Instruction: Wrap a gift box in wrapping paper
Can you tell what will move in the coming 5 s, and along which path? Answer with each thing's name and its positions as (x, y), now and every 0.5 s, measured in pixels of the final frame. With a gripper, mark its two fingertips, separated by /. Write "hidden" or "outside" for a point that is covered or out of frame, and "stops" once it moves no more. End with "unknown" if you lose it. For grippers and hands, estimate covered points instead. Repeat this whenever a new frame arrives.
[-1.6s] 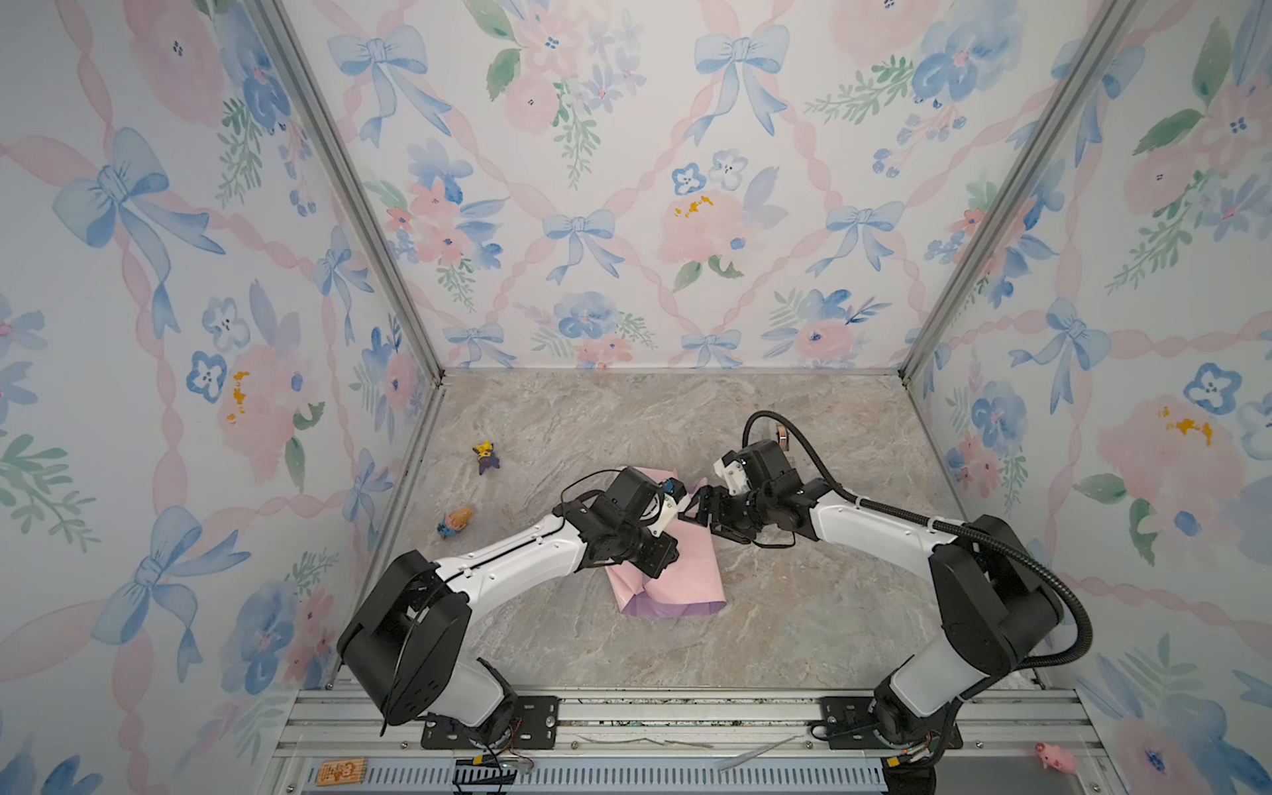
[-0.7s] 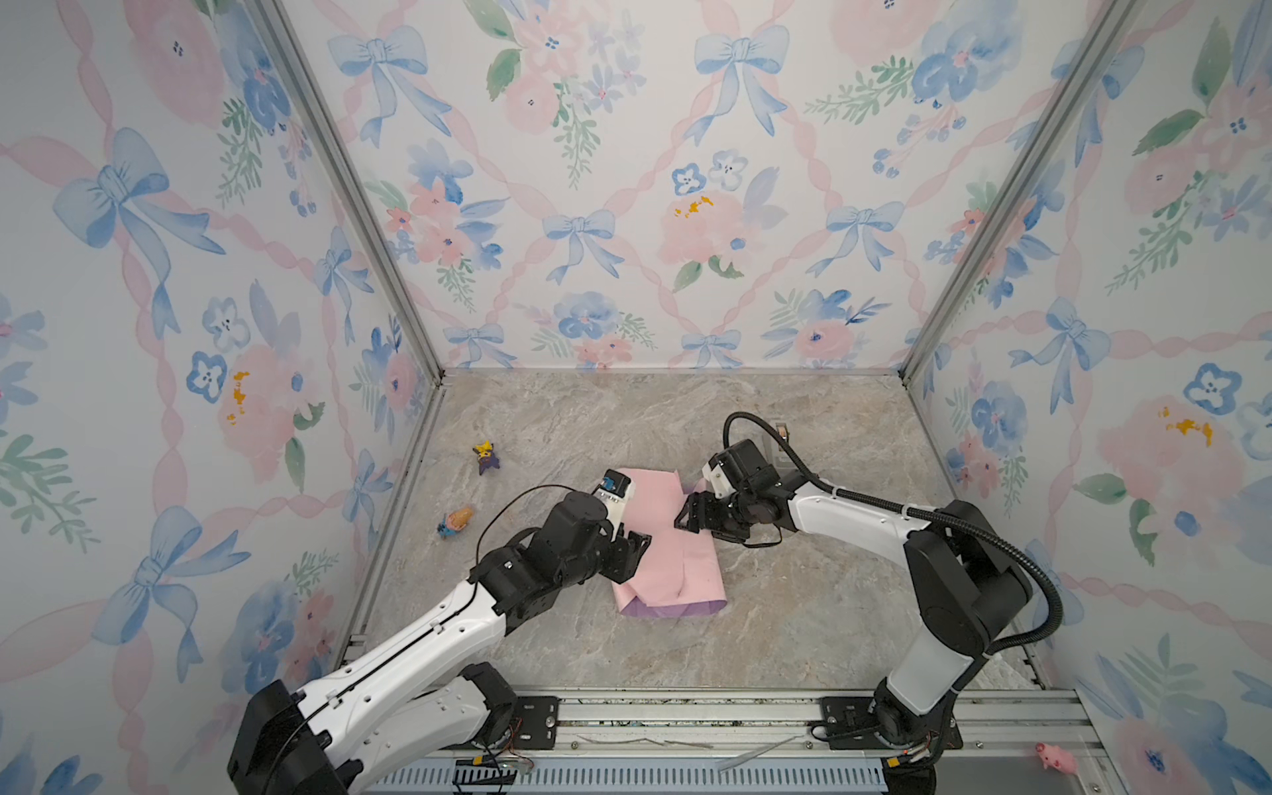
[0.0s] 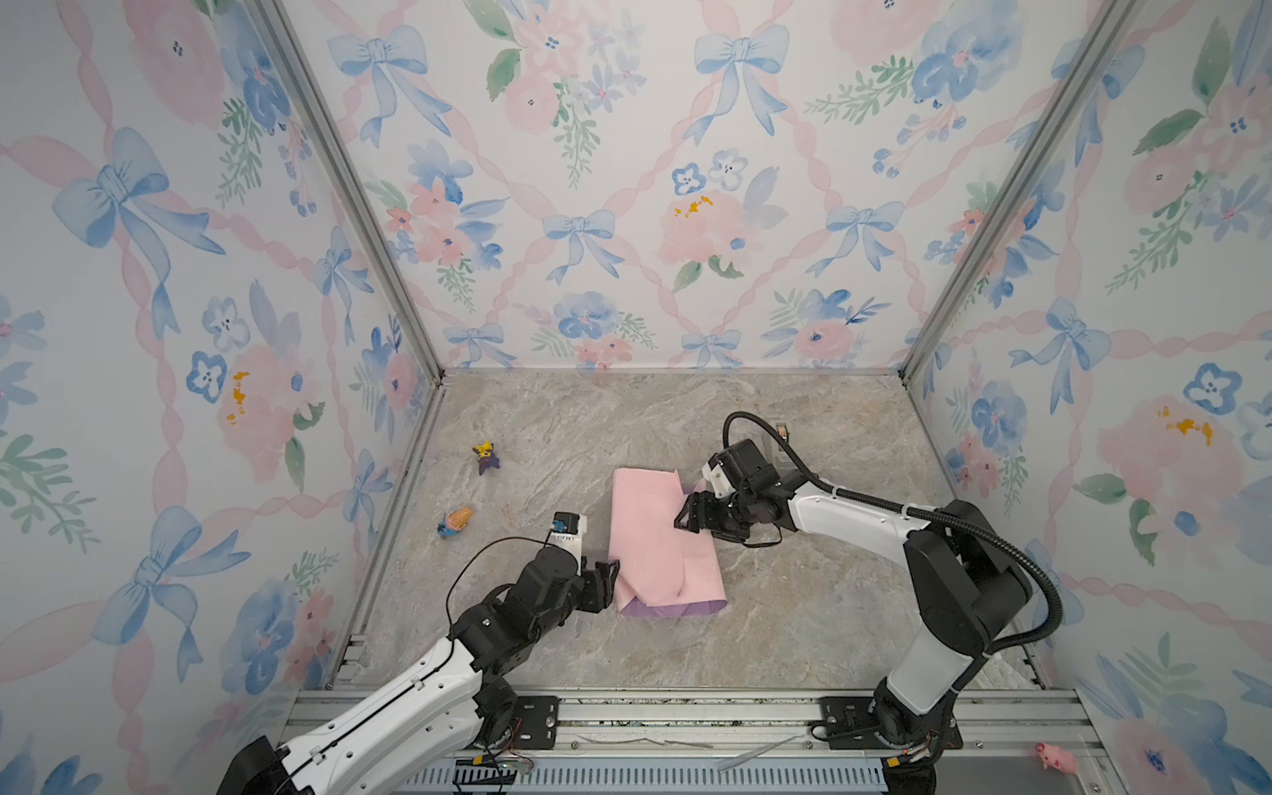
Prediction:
pink wrapping paper: (664, 547) (665, 545) (669, 543) (684, 537) (691, 536) stops
robot's left gripper: (587, 559)/(618, 563) (596, 551)/(627, 549) (628, 540)/(651, 537) (655, 530)/(675, 527) (657, 528)/(680, 525) (656, 517)/(682, 514) (658, 529)/(678, 527) (657, 528)/(684, 527) (653, 530)/(674, 527) stops
robot's right gripper: (676, 525)/(705, 532) (677, 525)/(705, 531) (679, 522)/(706, 529) (697, 517)/(727, 528) (699, 514)/(729, 527) (707, 520)/(731, 527) (700, 514)/(731, 525) (712, 520)/(729, 526) (709, 518)/(726, 524) (711, 520)/(740, 531) (711, 525)/(725, 531)

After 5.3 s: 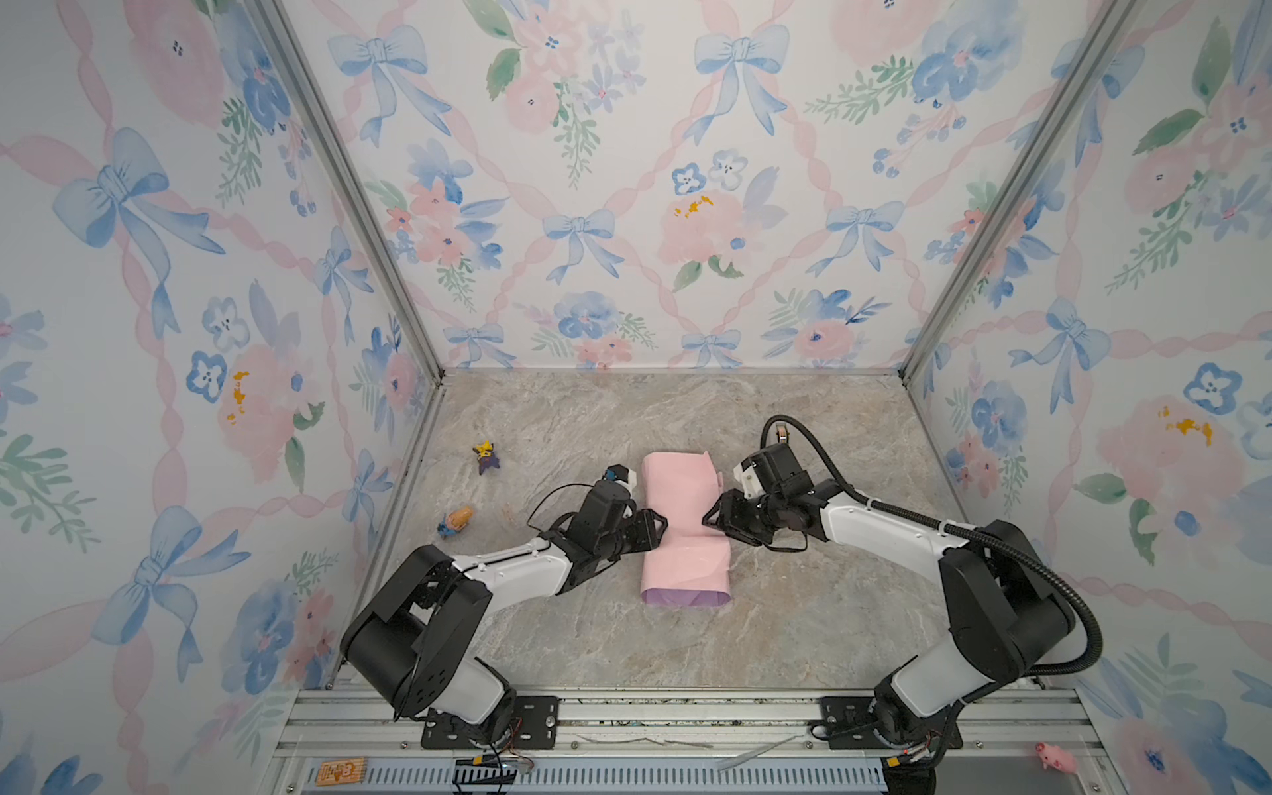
robot's left gripper: (649, 526)/(666, 523) (649, 525)/(666, 522) (646, 511)/(668, 509) (676, 497)/(685, 499) (674, 519)/(683, 521) (675, 519)/(685, 523) (683, 499)/(693, 502) (683, 509)/(691, 512) (687, 505)/(695, 508) (701, 506)/(708, 508) (701, 508)/(707, 511)
robot's right gripper: (703, 522)/(721, 530) (709, 520)/(731, 530) (709, 521)/(718, 526) (708, 518)/(717, 523) (708, 501)/(736, 513) (703, 509)/(720, 515) (705, 508)/(716, 513) (707, 514)/(731, 525) (711, 525)/(722, 531) (710, 525)/(720, 529) (742, 487)/(763, 495)

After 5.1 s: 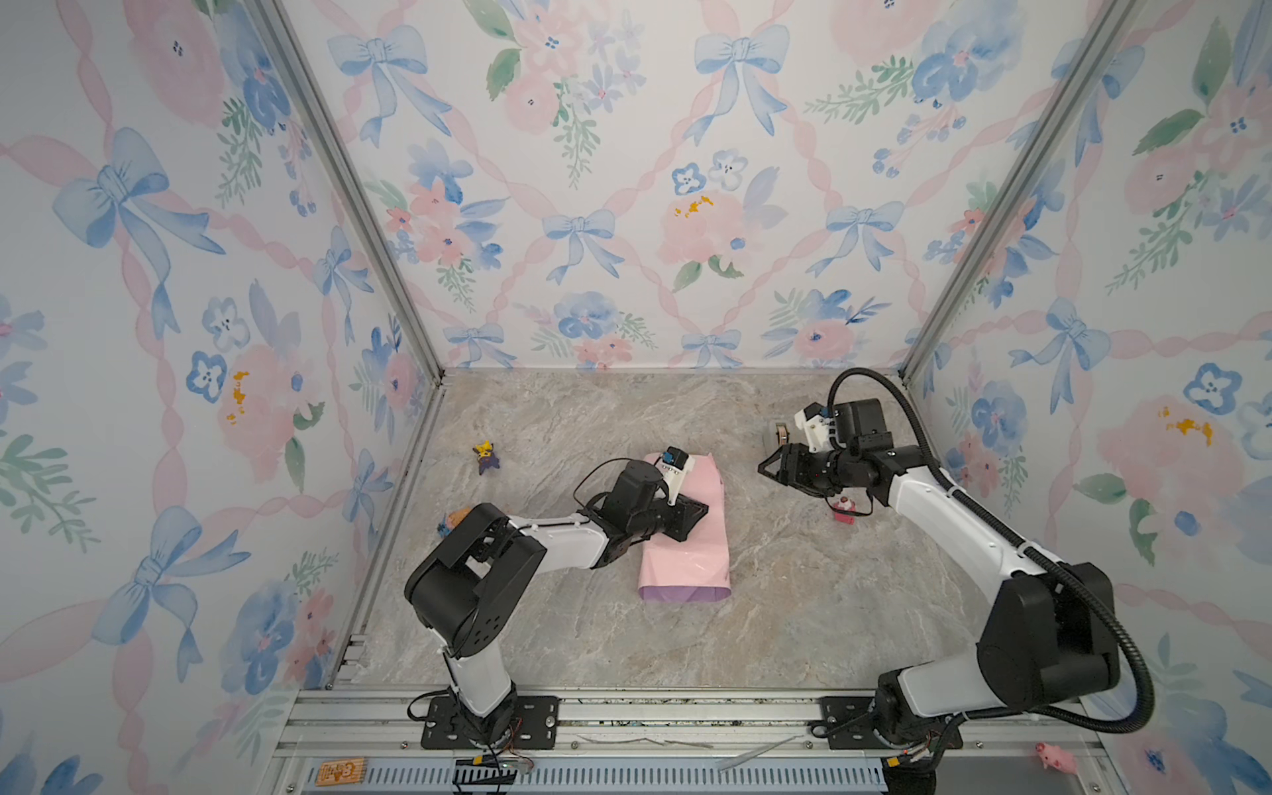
robot's right gripper: (760, 469)/(780, 477) (794, 437)/(810, 446) (789, 438)/(800, 444) (783, 443)/(793, 449) (778, 447)/(786, 452) (776, 447)/(782, 452) (776, 446)/(781, 451) (778, 446)/(781, 450) (779, 447)/(780, 450) (781, 447)/(781, 448) (785, 440)/(785, 440)

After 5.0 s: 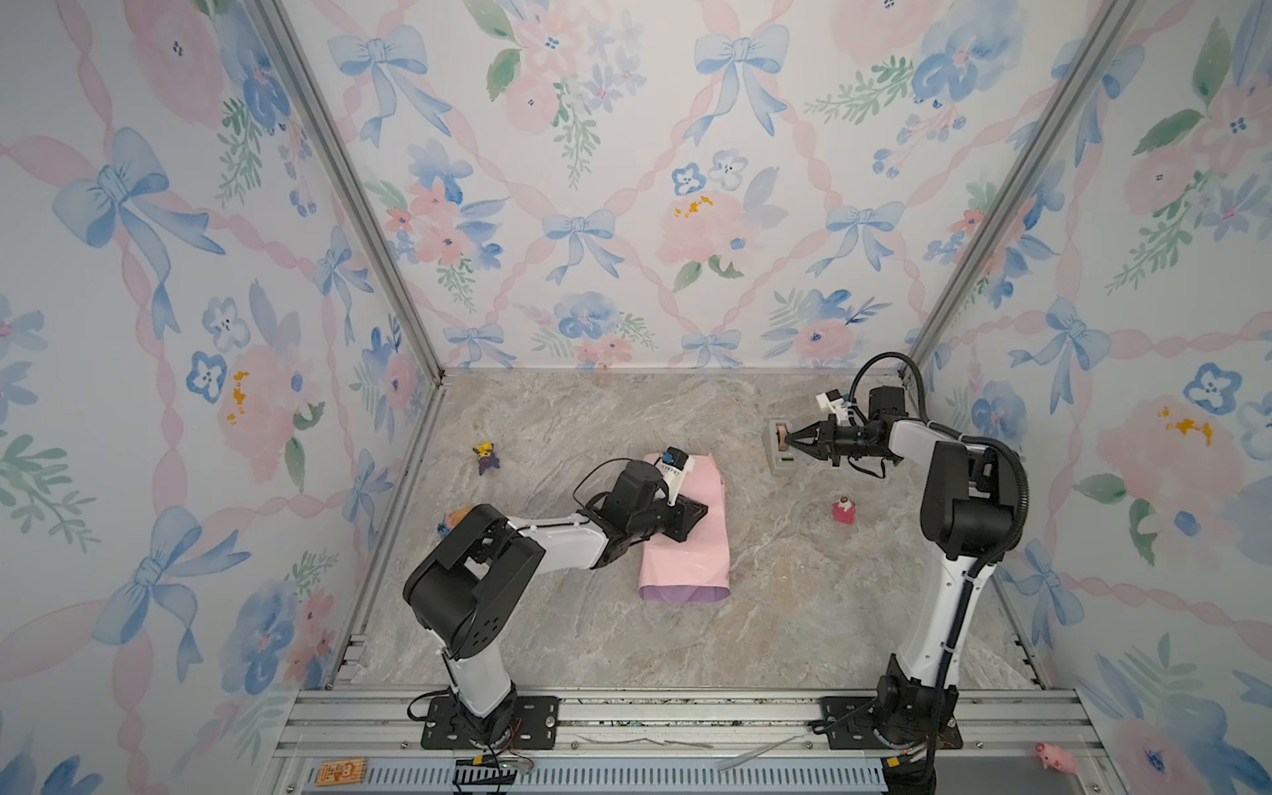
robot's right gripper: (785, 440)/(785, 440) (790, 453)/(790, 453) (789, 479)/(789, 479) (789, 488)/(789, 489) (799, 488)/(799, 488) (801, 497)/(801, 498) (794, 475)/(794, 475) (736, 503)/(736, 502) (724, 516)/(724, 516) stops

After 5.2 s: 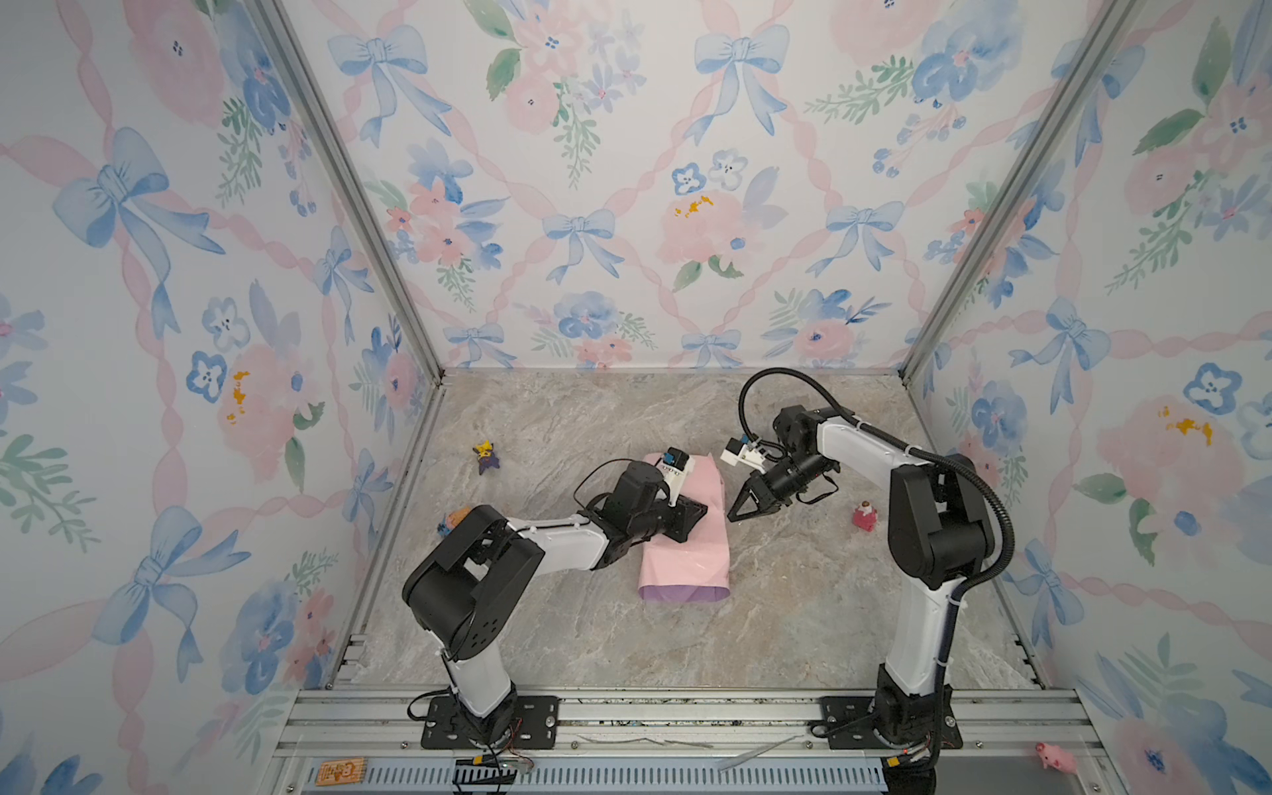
robot's right gripper: (731, 519)/(731, 519) (731, 519)/(731, 519) (728, 518)/(730, 518) (725, 514)/(732, 516) (732, 510)/(733, 510) (730, 493)/(730, 493) (723, 502)/(724, 503) stops

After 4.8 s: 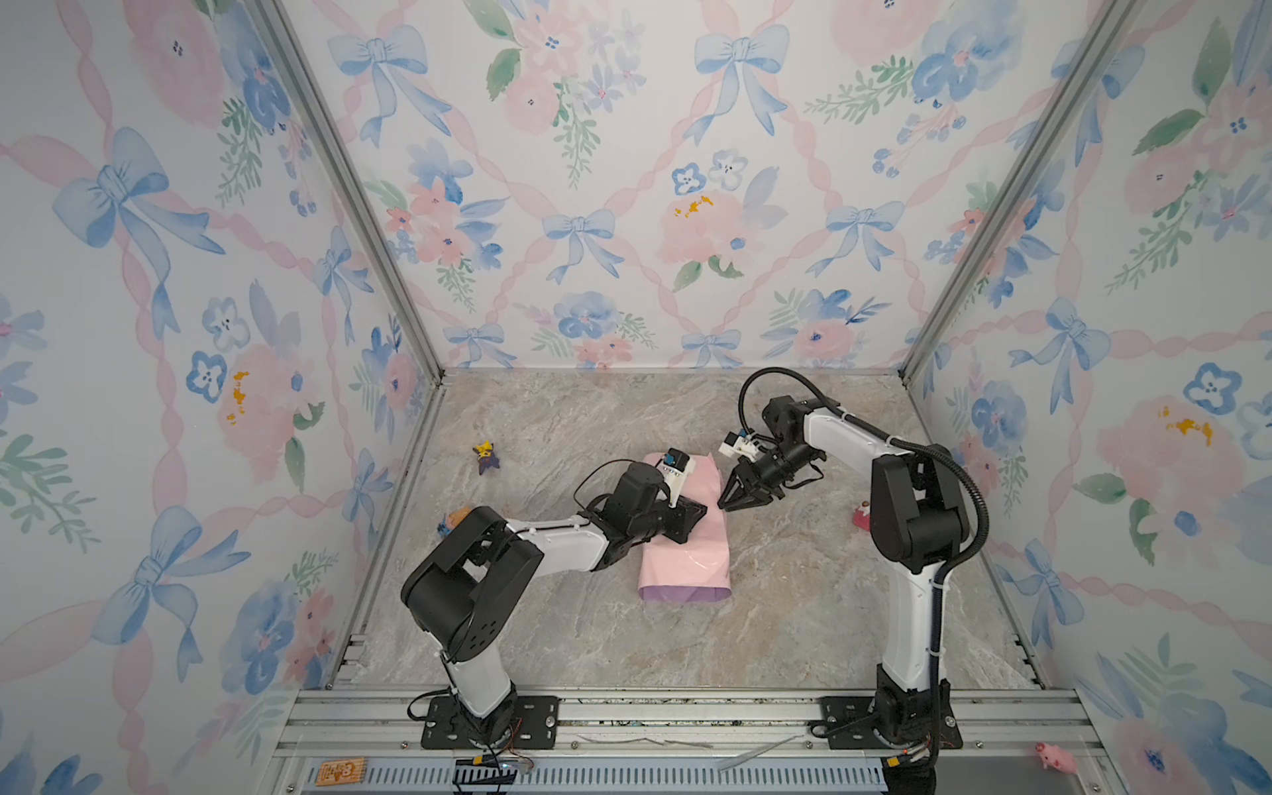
robot's right gripper: (720, 506)/(727, 508) (723, 502)/(736, 507) (751, 486)/(761, 491) (733, 498)/(740, 502) (719, 498)/(723, 500) (716, 500)/(722, 503) (721, 507)/(727, 512) (745, 509)/(762, 520) (717, 525)/(741, 535) (706, 528)/(723, 535) (709, 527)/(716, 530)

